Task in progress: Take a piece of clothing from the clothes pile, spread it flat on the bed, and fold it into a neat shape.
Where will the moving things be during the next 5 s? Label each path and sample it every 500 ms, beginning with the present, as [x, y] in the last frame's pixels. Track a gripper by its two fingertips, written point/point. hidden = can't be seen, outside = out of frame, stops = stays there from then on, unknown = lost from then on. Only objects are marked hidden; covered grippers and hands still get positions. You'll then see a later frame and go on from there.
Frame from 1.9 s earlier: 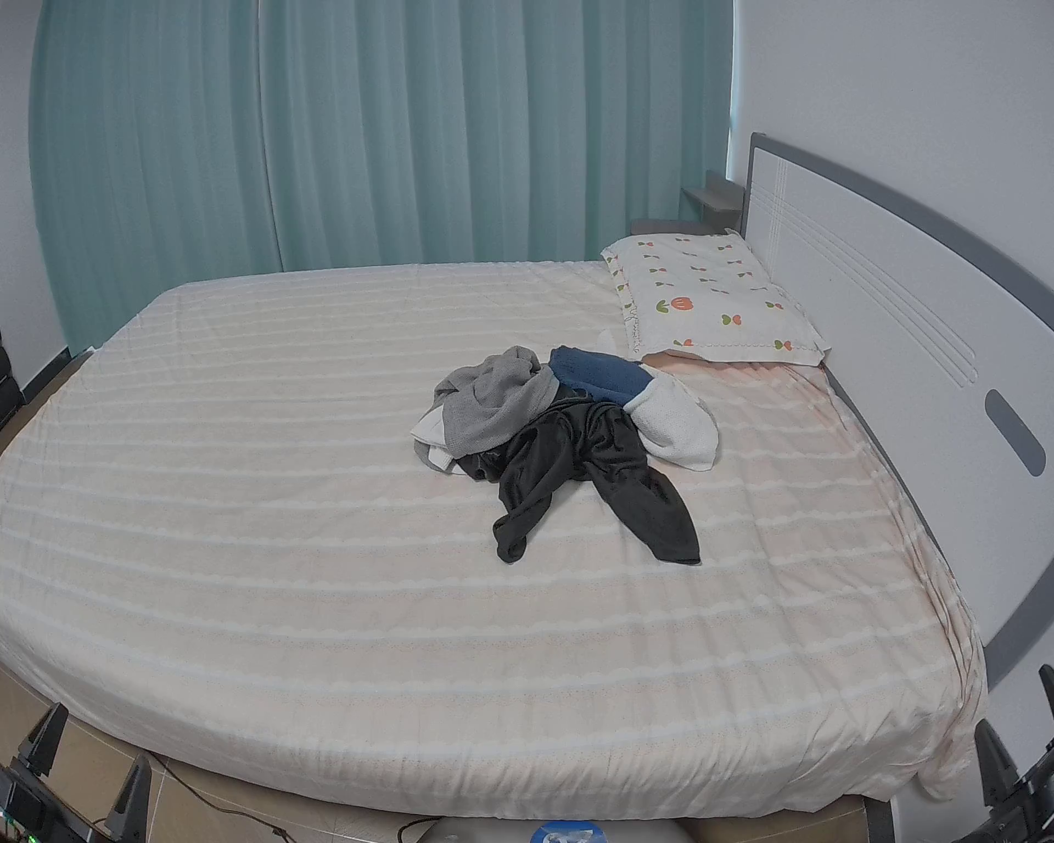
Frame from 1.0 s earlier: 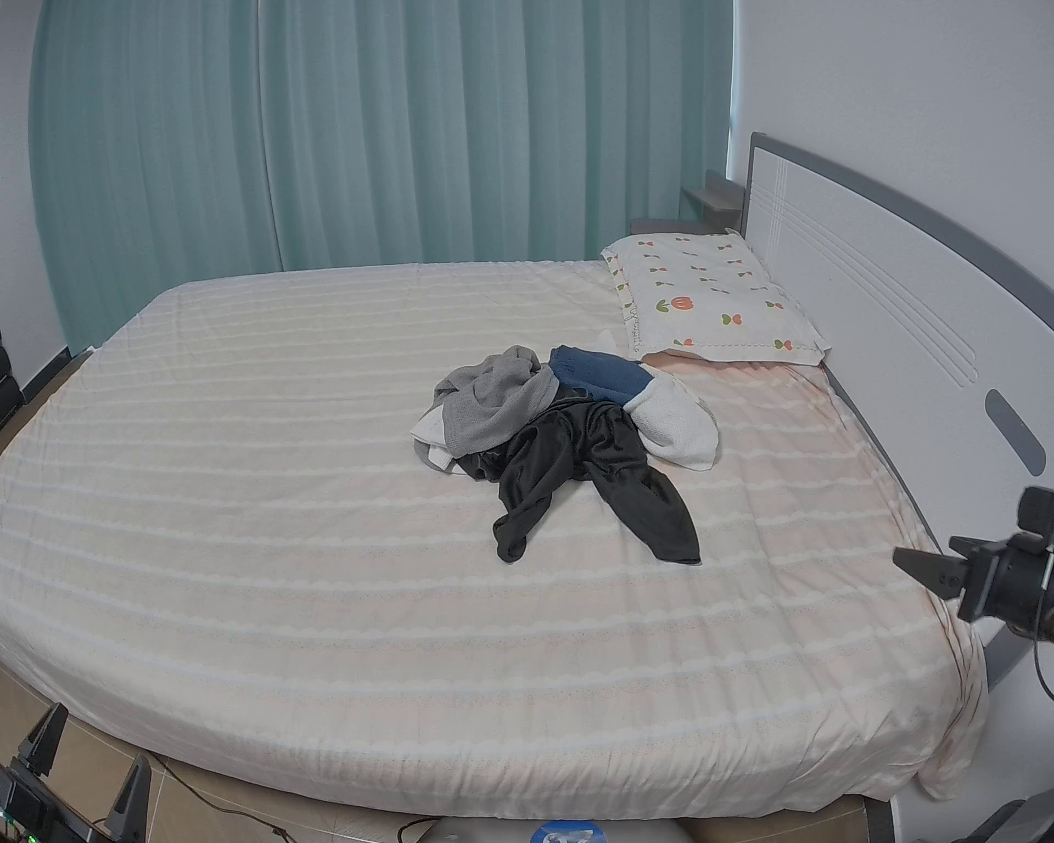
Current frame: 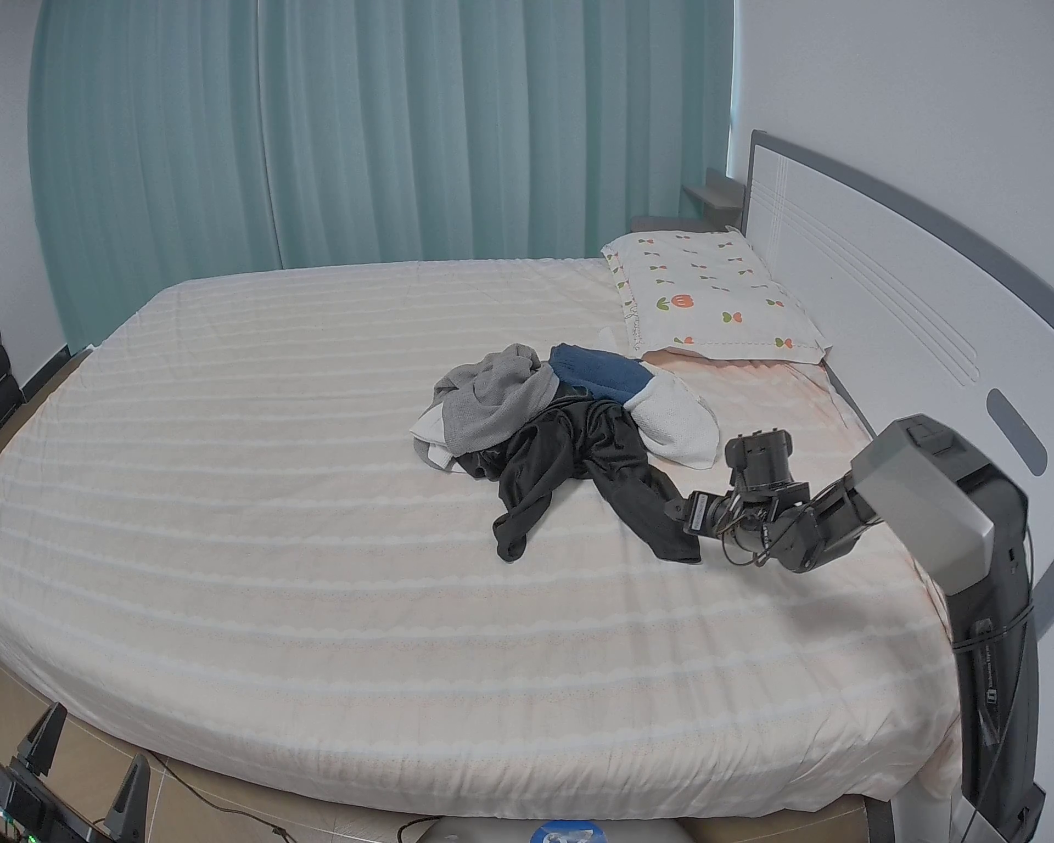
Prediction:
black T-shirt: [590, 468] [590, 468] [588, 466] [593, 474] [612, 509] [629, 529] [636, 531] [639, 534] [642, 536] [644, 524] [649, 506]
robot's left gripper: [62, 706]/[140, 755] [60, 705]/[138, 753] [60, 705]/[137, 753] [61, 705]/[135, 751] outside/[56, 687] [91, 516]/[162, 558] [330, 525]/[426, 547] [500, 560]/[593, 562] [509, 583]/[593, 571] [486, 625]/[573, 626] [498, 592]/[584, 595]
robot's right gripper: [673, 499]/[733, 513] [649, 519]/[708, 533] [665, 520]/[669, 521] [673, 526]/[677, 527] [708, 540]/[712, 542] [721, 502]/[724, 504] [718, 449]/[720, 451] [713, 441]/[715, 443] [725, 430]/[727, 431] [729, 392]/[731, 395] [730, 324]/[731, 328]

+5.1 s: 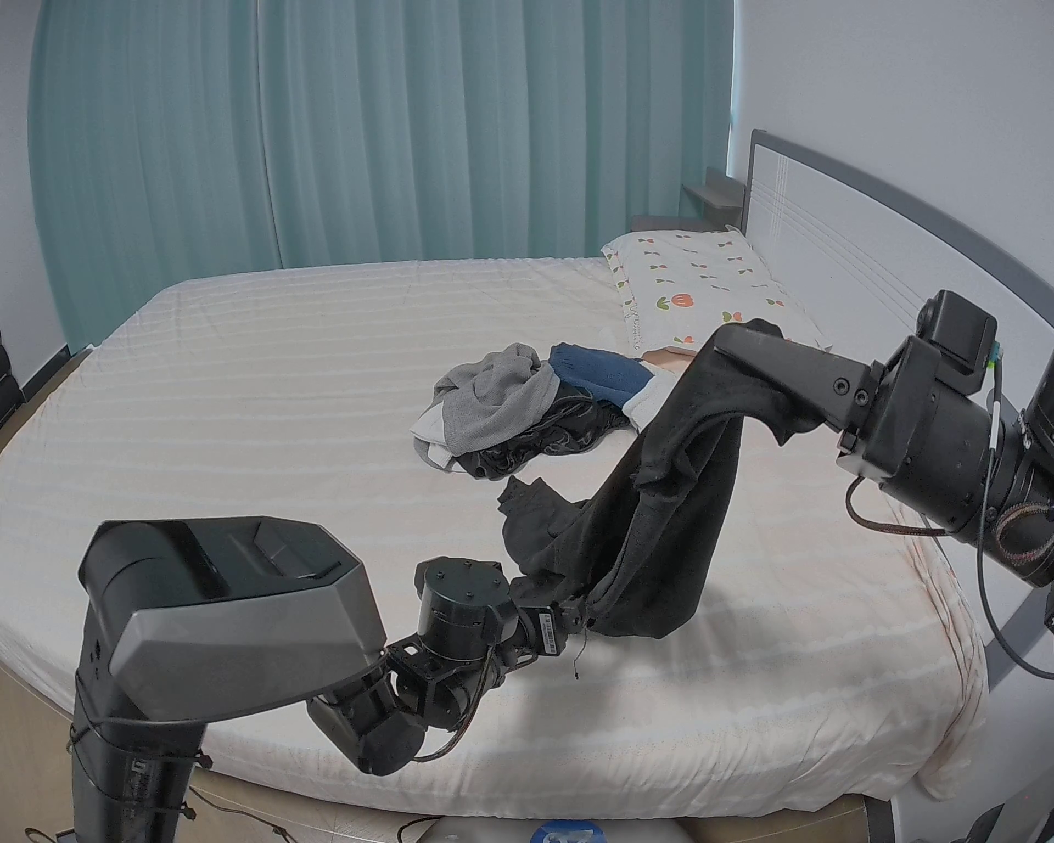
black T-shirt: [651, 502] [662, 506] [654, 542] [618, 575] [614, 580] [609, 580] [606, 581] [614, 580] [608, 585] [617, 582] [617, 584]
robot's left gripper: [499, 585]/[583, 586] [515, 587]/[554, 585] [483, 576]/[488, 575] [390, 511]/[394, 508] [374, 553]/[378, 549] [377, 568]/[381, 564] [379, 561]/[383, 557] [376, 558]/[380, 554] [371, 551]/[374, 547] [368, 554]/[371, 550] [347, 550]/[350, 546]
robot's right gripper: [734, 316]/[735, 320] [768, 284]/[769, 288] [776, 329]/[778, 332] [780, 419]/[783, 422] [801, 430]/[803, 433] [798, 462]/[800, 465] [787, 473]/[788, 476] [784, 455]/[786, 458] [774, 463]/[776, 466] [767, 442]/[770, 446] [747, 414]/[750, 417]

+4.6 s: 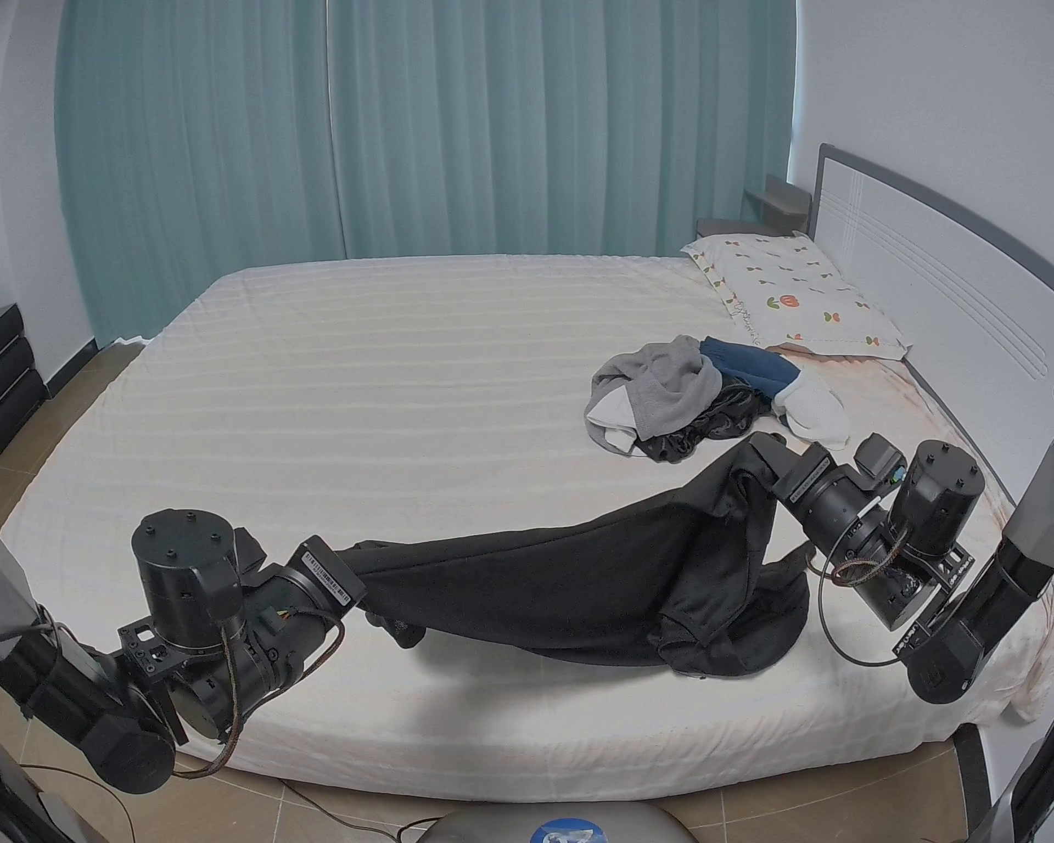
black T-shirt: [619, 581] [617, 585] [615, 588] [613, 589] [608, 574] [587, 539] [571, 457] [569, 462] [558, 507] [546, 549] [535, 589]
robot's left gripper: [365, 555]/[369, 551] [341, 547]/[345, 543] [327, 545]/[330, 541] [329, 551]/[333, 547] [329, 548]/[332, 544] [292, 519]/[295, 515] [264, 414]/[267, 408] [315, 383]/[318, 378] [368, 409]/[371, 405] [400, 452]/[413, 436] [364, 528]/[409, 481]
robot's right gripper: [763, 429]/[765, 432] [754, 417]/[757, 420] [791, 416]/[793, 419] [788, 437]/[790, 441] [802, 426]/[804, 429] [857, 363]/[858, 367] [904, 165]/[905, 171] [809, 180]/[812, 185] [750, 269]/[753, 272] [712, 361]/[726, 371] [703, 434]/[749, 465]

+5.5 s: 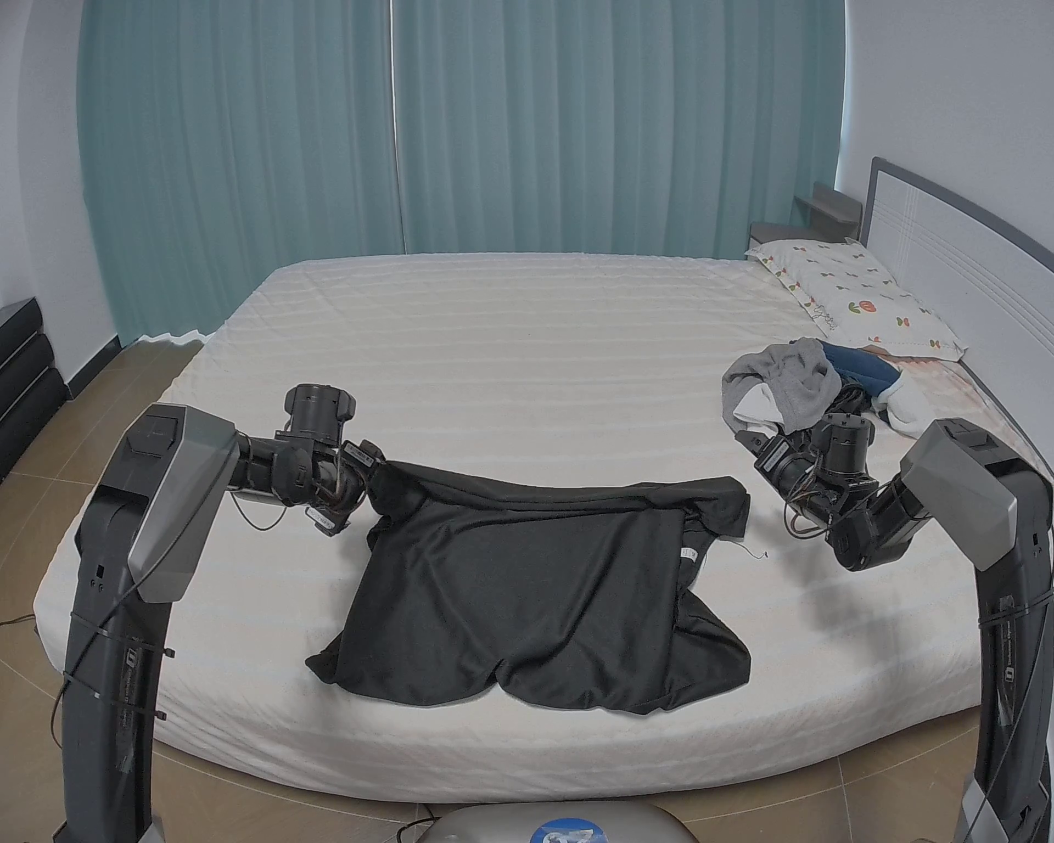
robot's left gripper: [348, 519]/[381, 462] [330, 528]/[361, 467] [317, 594]/[352, 531] [311, 628]/[350, 567] [314, 640]/[353, 580] [310, 644]/[350, 586] [307, 653]/[350, 598] [304, 663]/[349, 610] [306, 667]/[353, 619] [331, 646]/[334, 643] [327, 618]/[329, 615]
robot's right gripper: [742, 430]/[778, 471] [740, 494]/[779, 535] [729, 566]/[776, 605] [706, 607]/[757, 631] [710, 615]/[731, 622] [761, 605]/[764, 606] [805, 588]/[808, 589] [813, 570]/[831, 585] [788, 574]/[831, 606] [764, 608]/[810, 634] [769, 610]/[779, 617]

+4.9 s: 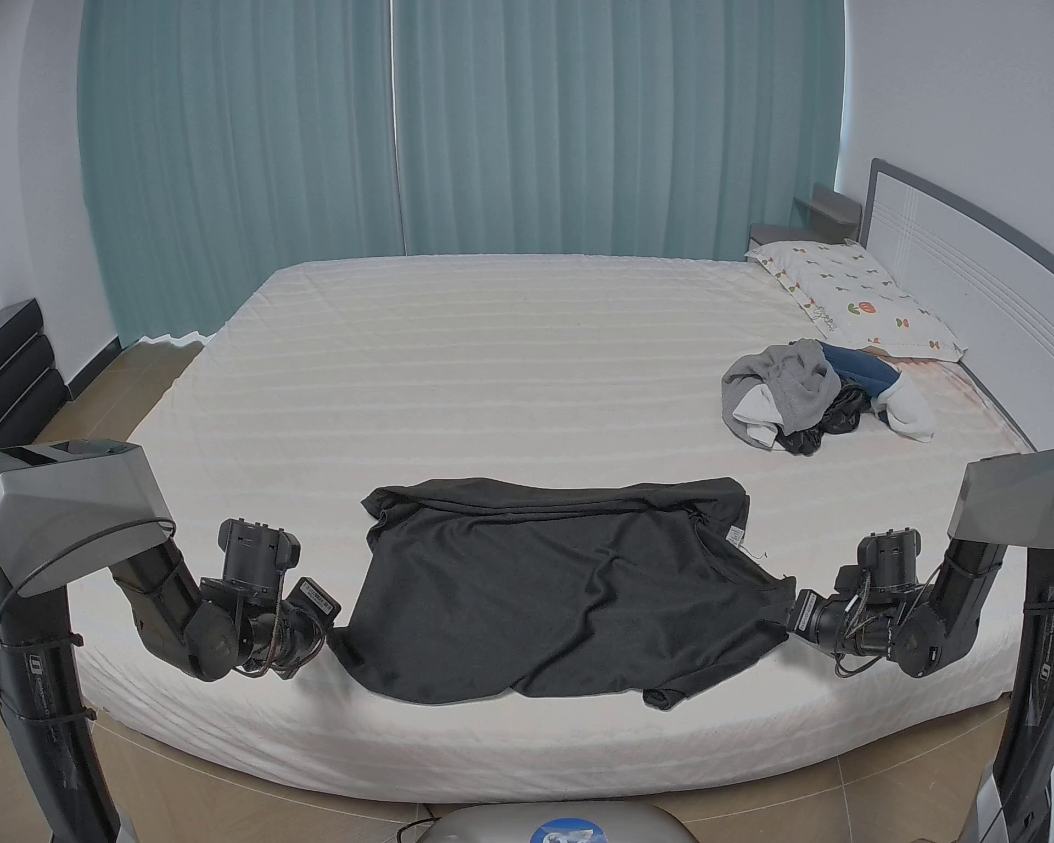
black T-shirt: [552, 588] [552, 580] [551, 556] [545, 553] [545, 555] [545, 555] [545, 555] [547, 557] [565, 581] [574, 604] [574, 612]
robot's left gripper: [328, 625]/[330, 622] [315, 589]/[317, 586] [285, 549]/[286, 545] [284, 555]/[285, 551] [286, 558]/[287, 554] [287, 559]/[288, 555] [287, 558]/[288, 554] [288, 565]/[289, 561] [299, 611]/[301, 607] [304, 675]/[308, 673] [279, 701]/[335, 664]
robot's right gripper: [762, 606]/[790, 623] [769, 566]/[771, 569] [766, 506]/[768, 509] [746, 491]/[772, 535] [689, 554]/[722, 595] [664, 563]/[702, 601] [666, 568]/[691, 591] [695, 587]/[697, 590] [760, 628]/[763, 630] [794, 684]/[797, 685] [775, 683]/[828, 690]

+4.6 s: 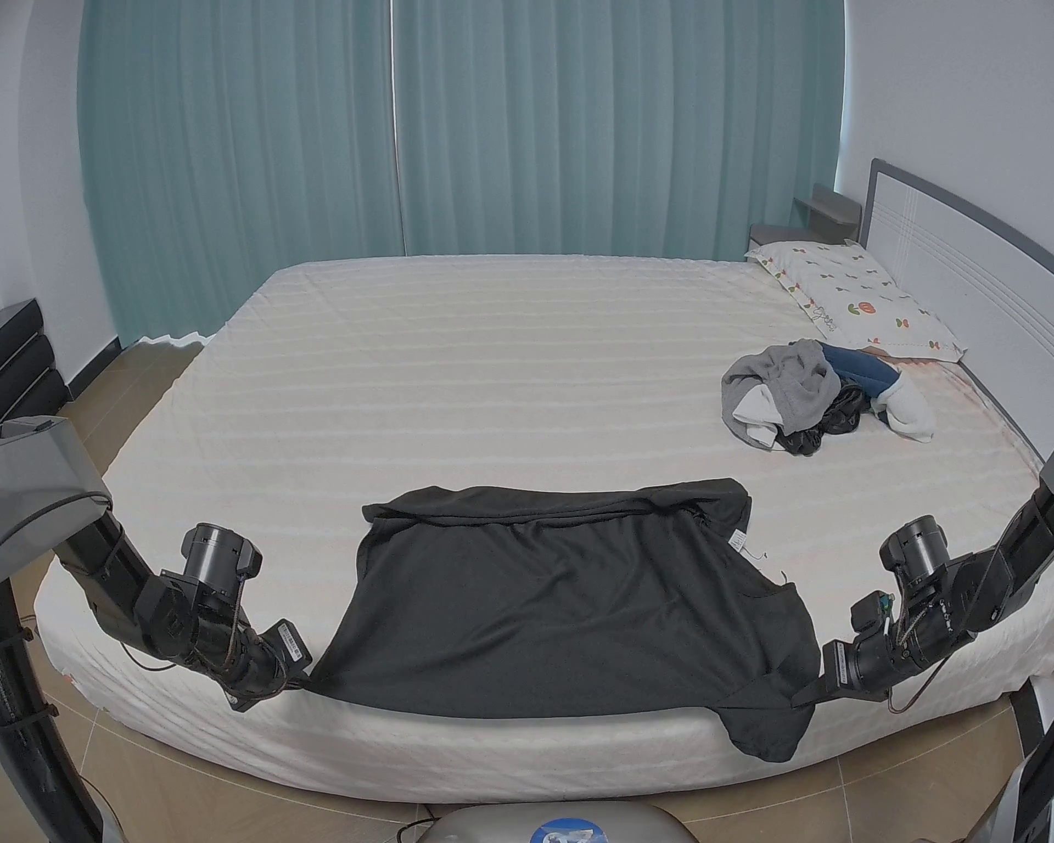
robot's left gripper: [304, 681]/[307, 679] [279, 695]/[337, 653] [293, 655]/[340, 604] [332, 644]/[380, 594] [337, 636]/[376, 600] [324, 641]/[327, 639] [301, 650]/[304, 647] [303, 647]/[305, 645] [304, 645]/[306, 643] [289, 657]/[333, 615] [289, 645]/[333, 597]
robot's right gripper: [795, 695]/[798, 695] [779, 673]/[833, 682] [782, 607]/[829, 633] [777, 613]/[825, 639] [775, 614]/[823, 640] [778, 614]/[826, 640] [773, 614]/[820, 640] [787, 632]/[798, 637] [813, 655]/[816, 656] [790, 635]/[842, 652] [789, 571]/[831, 608]

